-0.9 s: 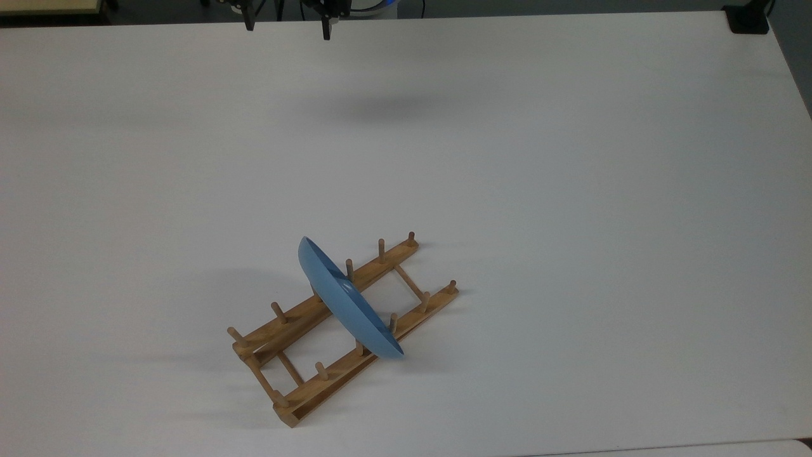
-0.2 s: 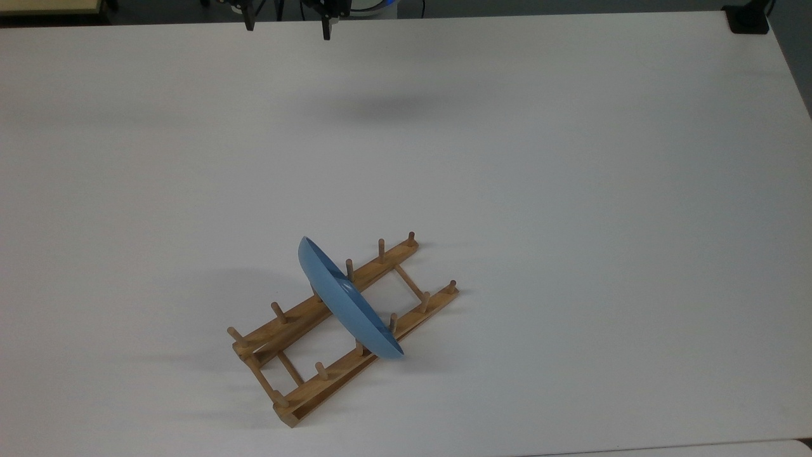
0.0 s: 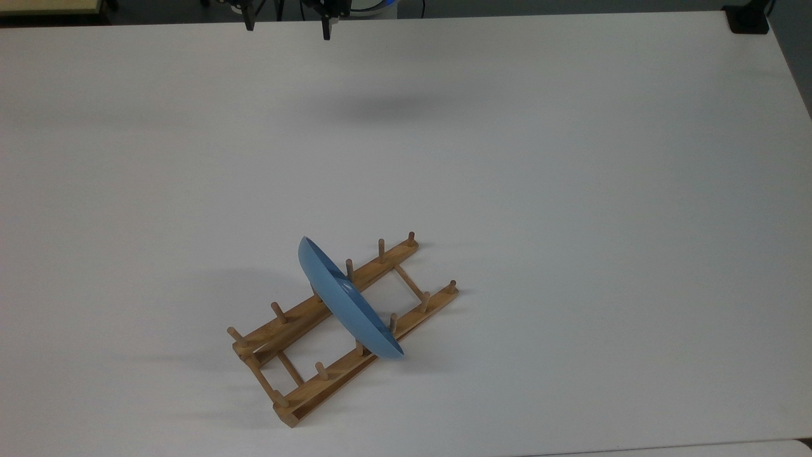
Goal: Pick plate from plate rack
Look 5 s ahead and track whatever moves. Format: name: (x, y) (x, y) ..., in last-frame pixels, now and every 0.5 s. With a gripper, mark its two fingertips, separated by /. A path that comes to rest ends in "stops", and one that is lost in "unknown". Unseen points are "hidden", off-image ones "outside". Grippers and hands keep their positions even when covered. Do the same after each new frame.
gripper: (256, 30)/(325, 39) (248, 35)/(318, 44) (243, 82)/(316, 91) (279, 181)/(352, 191) (280, 231)/(332, 244) (288, 242)/(318, 249) (288, 243)/(314, 249) (290, 246)/(312, 252) (295, 249)/(305, 252) (285, 249)/(291, 251) (273, 244)/(278, 245)

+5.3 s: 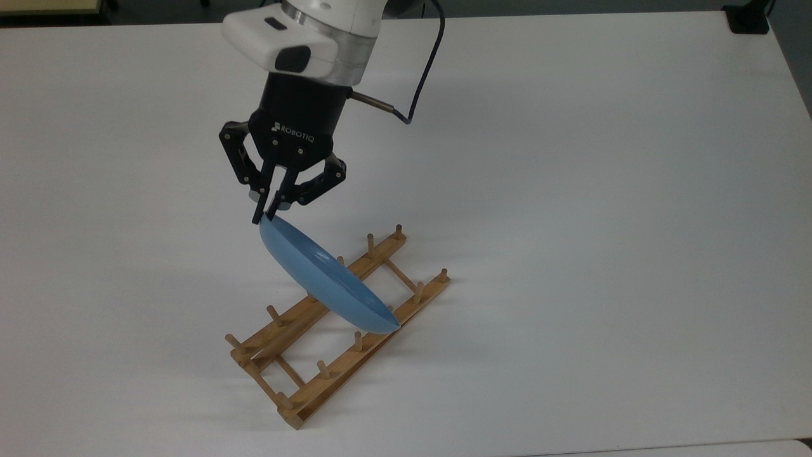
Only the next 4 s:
blue plate: (329, 275) (352, 254) (383, 228) (400, 146) (392, 93) (378, 113) (369, 128) stops
gripper: (259, 222)/(265, 224) (272, 211)/(278, 213) (307, 191)/(312, 192) (334, 148)/(338, 146) (339, 126)/(342, 123) (333, 148)/(336, 145) (321, 165)/(328, 158) (283, 153)/(335, 129) (285, 85)/(354, 85)

